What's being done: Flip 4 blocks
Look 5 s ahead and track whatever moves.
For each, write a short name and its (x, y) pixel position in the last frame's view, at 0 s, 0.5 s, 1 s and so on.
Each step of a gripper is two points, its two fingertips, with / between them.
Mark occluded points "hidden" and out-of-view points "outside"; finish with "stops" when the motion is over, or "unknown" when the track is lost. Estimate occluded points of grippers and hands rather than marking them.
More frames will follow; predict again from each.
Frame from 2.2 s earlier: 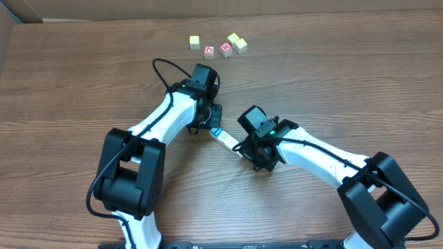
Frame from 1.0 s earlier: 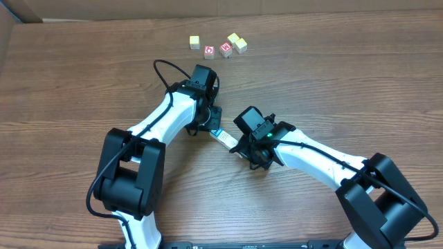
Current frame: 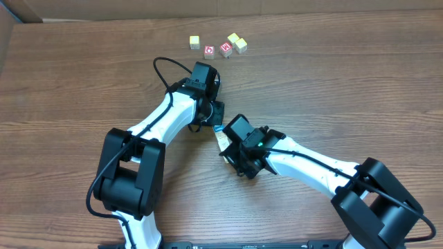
robot's left gripper: (215, 119)/(215, 119) (216, 119)/(216, 119) (216, 119)/(216, 119) (217, 118)/(217, 118) (217, 117)/(217, 117) (217, 117)/(217, 117) (205, 91)/(205, 91) (148, 102)/(172, 92) (144, 114)/(175, 102) (161, 109)/(161, 109) (148, 115)/(179, 104)
robot's right gripper: (234, 162)/(234, 162) (230, 164)/(230, 164) (227, 164)/(228, 165) (225, 163)/(225, 164) (224, 163)/(225, 164) (223, 163)/(223, 164) (232, 149)/(232, 149) (268, 137)/(278, 139) (257, 137)/(290, 138) (256, 134)/(288, 134) (262, 123)/(295, 122)

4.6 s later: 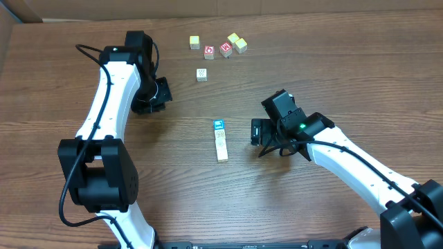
robot's left gripper: (161, 110)/(163, 109) (148, 115)/(179, 104) stops
robot's right gripper: (255, 132)/(287, 132) (264, 122)/(297, 120) (265, 121)/(299, 118) (265, 121)/(299, 118) (265, 121)/(299, 118) (265, 120)/(299, 117) (313, 94)/(355, 99) (402, 147)/outside (397, 144)/(432, 147) (364, 137)/(398, 131) (333, 137)/(368, 137)

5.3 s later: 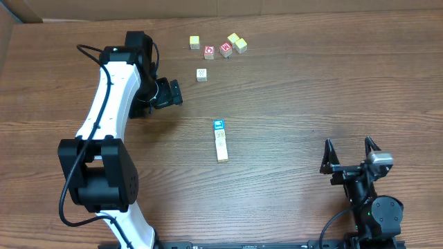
robot's left gripper: (148, 115)/(179, 104) (148, 115)/(179, 104) (148, 115)/(179, 104) (147, 114)/(178, 103) (103, 103)/(146, 90) (102, 150)/(145, 137) (125, 159)/(160, 147) (109, 125)/(148, 129) (123, 135)/(158, 137) (135, 146)/(168, 144) (136, 146)/(172, 147)

